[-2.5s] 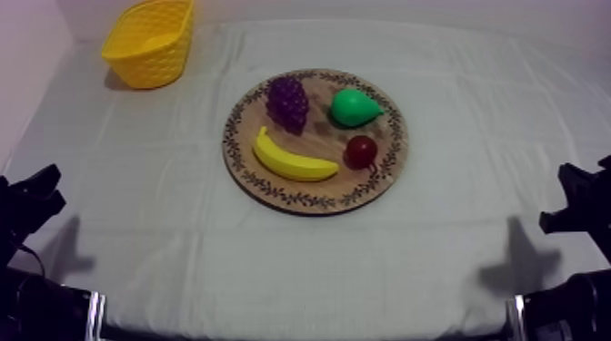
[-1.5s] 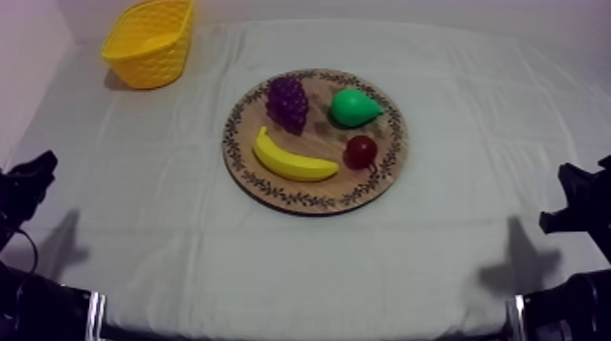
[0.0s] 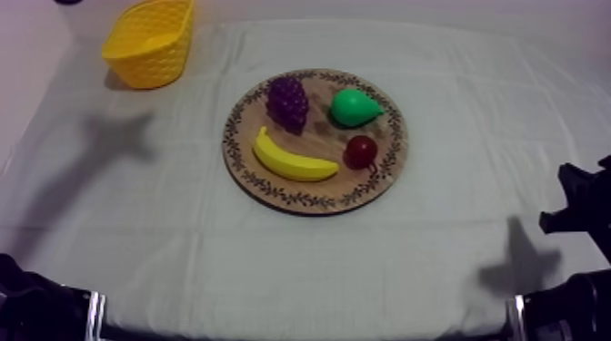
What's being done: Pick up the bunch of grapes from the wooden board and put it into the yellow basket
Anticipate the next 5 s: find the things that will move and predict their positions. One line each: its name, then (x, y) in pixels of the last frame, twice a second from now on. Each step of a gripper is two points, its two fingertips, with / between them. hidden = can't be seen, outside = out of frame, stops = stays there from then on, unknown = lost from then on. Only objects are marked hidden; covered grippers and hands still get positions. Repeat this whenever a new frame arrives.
robot's left gripper: outside outside outside (289, 33)/(290, 33) (283, 42)/(295, 42) (264, 42)/(322, 40) (257, 56)/(318, 54) (260, 81)/(316, 82) (264, 95)/(317, 98) (267, 102)/(317, 105) (272, 106)/(306, 108)

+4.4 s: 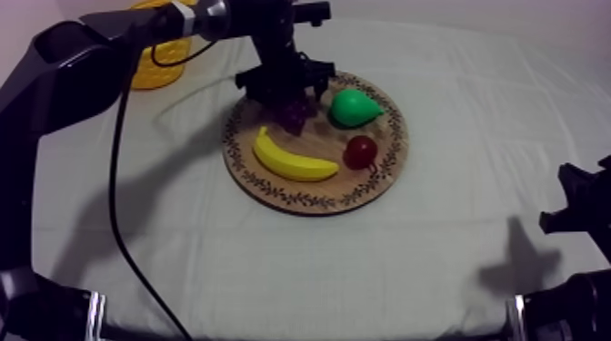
purple grape bunch: (287, 103) (287, 98) (287, 92) (243, 78) (145, 83) (97, 70) (105, 39) (130, 7) (142, 9) (146, 22) (155, 35)
robot's left gripper: (267, 102)/(318, 105) (270, 105)/(308, 108) (275, 101)/(307, 103) (244, 74)/(279, 77) (144, 75)/(177, 75) (78, 83)/(109, 78) (99, 36)/(129, 28) outside (138, 13)/(163, 6) (144, 29)/(169, 22) (137, 31)/(173, 23)

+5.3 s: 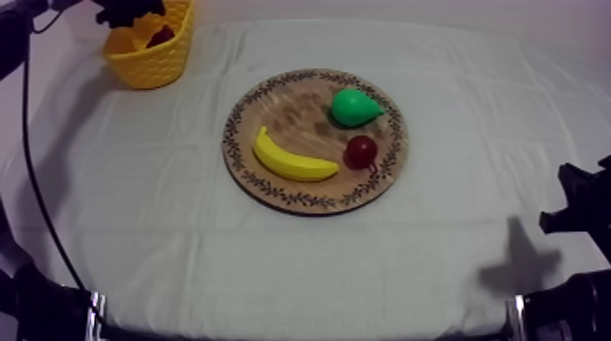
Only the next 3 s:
robot's left gripper: (134, 27)/(168, 19) (118, 14)/(147, 8) (82, 55)/(106, 50) (66, 139)/(77, 137) (68, 175)/(68, 175) (53, 174)/(53, 174) (45, 172)/(45, 172)

